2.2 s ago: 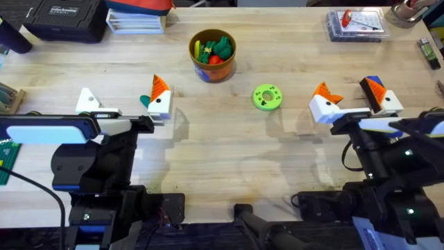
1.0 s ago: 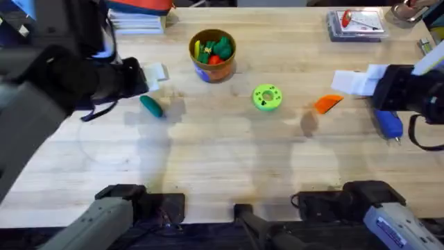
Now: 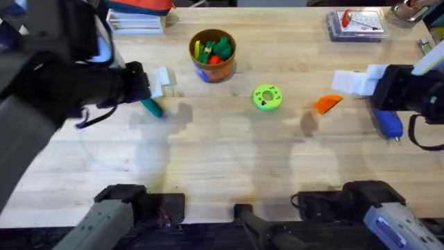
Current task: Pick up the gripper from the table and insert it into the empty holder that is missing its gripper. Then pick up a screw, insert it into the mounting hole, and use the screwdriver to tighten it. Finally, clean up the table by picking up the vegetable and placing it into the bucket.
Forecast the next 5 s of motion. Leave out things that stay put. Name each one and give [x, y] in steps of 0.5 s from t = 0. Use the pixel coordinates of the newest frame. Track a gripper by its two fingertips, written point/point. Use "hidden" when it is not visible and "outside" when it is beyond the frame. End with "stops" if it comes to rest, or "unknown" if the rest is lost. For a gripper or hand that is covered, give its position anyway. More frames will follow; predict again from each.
left gripper: [117, 81]/[169, 78] [64, 33]/[161, 37] [74, 37]/[169, 44] [132, 48]/[210, 77] [151, 64]/[220, 98] [170, 81]/[231, 118] [189, 97]/[241, 139] stops
right gripper: [334, 85]/[367, 78] [334, 85]/[367, 78] [334, 85]/[367, 78] [334, 85]/[367, 78] [334, 85]/[367, 78] [334, 85]/[367, 78] [334, 85]/[367, 78] [334, 85]/[367, 78] [326, 99]/[357, 90] [313, 110]/[340, 97] [313, 113]/[333, 102]

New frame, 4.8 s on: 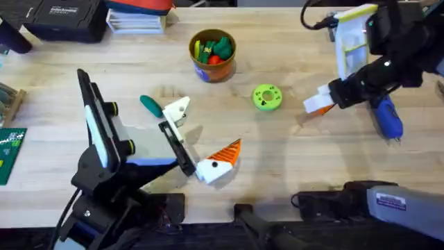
orange gripper finger: [327, 103] [327, 105] [335, 92] [343, 80] [290, 95] [253, 102] [219, 119] [211, 112] [194, 106] [190, 104] [187, 102]
left gripper: [189, 97]/[241, 139] [189, 97]/[241, 139] [189, 97]/[241, 139] [189, 97]/[241, 139] [189, 97]/[241, 139] [189, 97]/[241, 139] [189, 97]/[240, 139] [190, 98]/[242, 140] [179, 92]/[233, 127] [177, 92]/[232, 125] [175, 91]/[231, 123]
right gripper: [309, 115]/[336, 99] [318, 110]/[327, 105] [329, 95]/[337, 93] [341, 79]/[346, 82] [282, 96]/[288, 100] [247, 104]/[252, 108] [216, 119]/[220, 124] [211, 109]/[215, 115] [194, 103]/[198, 110] [189, 102]/[193, 108] [184, 101]/[189, 107]

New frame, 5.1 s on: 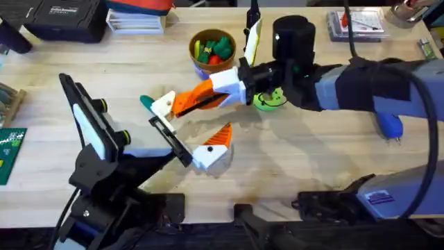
orange gripper finger: [187, 102] [189, 102] [189, 104] [187, 107] [188, 107] [188, 108] [198, 114] [203, 117] stops
left gripper: [174, 91]/[230, 122] [178, 92]/[234, 126] [181, 94]/[235, 128] [182, 94]/[236, 129] [182, 94]/[236, 130] [182, 94]/[237, 131] [209, 108]/[242, 146] [225, 117]/[246, 155] stops
right gripper: [183, 101]/[188, 107] [184, 100]/[189, 107] [181, 103]/[186, 109] [177, 105]/[184, 112] [177, 104]/[186, 112] [176, 103]/[187, 112] [180, 96]/[194, 108] [196, 81]/[213, 97] [230, 76]/[247, 87] [249, 96]/[265, 94] [255, 103]/[269, 99]

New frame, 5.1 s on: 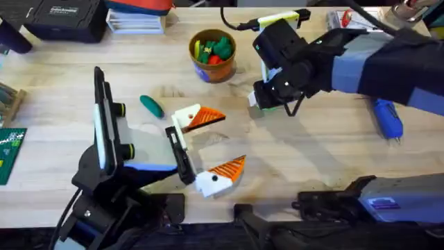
right gripper: [257, 105]/[270, 100] [260, 104]/[266, 101] [262, 100]/[265, 99] [255, 86]/[258, 84] [219, 90]/[222, 89] [201, 102]/[204, 101] [195, 108]/[197, 107] [192, 111]/[195, 109] [191, 113]/[194, 112] stops

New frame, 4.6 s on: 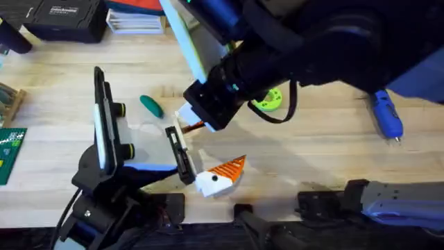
orange gripper finger: [203, 117] [203, 117] [203, 117] [203, 117] [203, 117] [203, 117] [203, 117] [212, 132] stops
small black screw: hidden hidden hidden hidden hidden hidden [191, 116] [197, 132] stops
left gripper: [225, 117]/[246, 155] [225, 117]/[246, 155] [225, 117]/[246, 155] [225, 117]/[246, 155] [225, 116]/[246, 155] [225, 116]/[246, 155] [225, 115]/[246, 155] [233, 130]/[238, 139] [234, 131]/[235, 132] stops
right gripper: [189, 116]/[192, 115] [189, 116]/[192, 115] [189, 117]/[192, 115] [187, 118]/[196, 115] [188, 121]/[208, 110] [216, 127]/[244, 109] [264, 153]/[288, 118] [266, 165]/[284, 123] [271, 133]/[297, 109] [323, 81]/[354, 71] [365, 88]/[405, 87]

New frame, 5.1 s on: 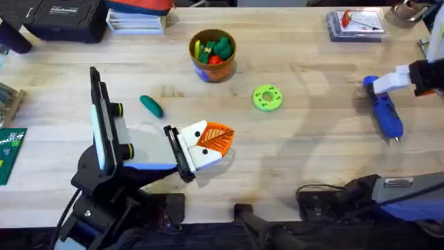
blue electric screwdriver: [384, 108] [382, 107] [380, 107] [398, 90] [425, 68] [383, 51] [307, 43] [229, 50] [191, 58] [186, 64] [186, 66]
right gripper: [372, 93]/[415, 93] [368, 93]/[402, 95] [365, 93]/[390, 97] [385, 74]/[406, 78] [425, 35]/[440, 41] [379, 32]/[400, 28] [296, 33]/[327, 15] [213, 41]/[244, 19] [174, 53]/[202, 28] [168, 62]/[195, 36] [170, 65]/[195, 37]

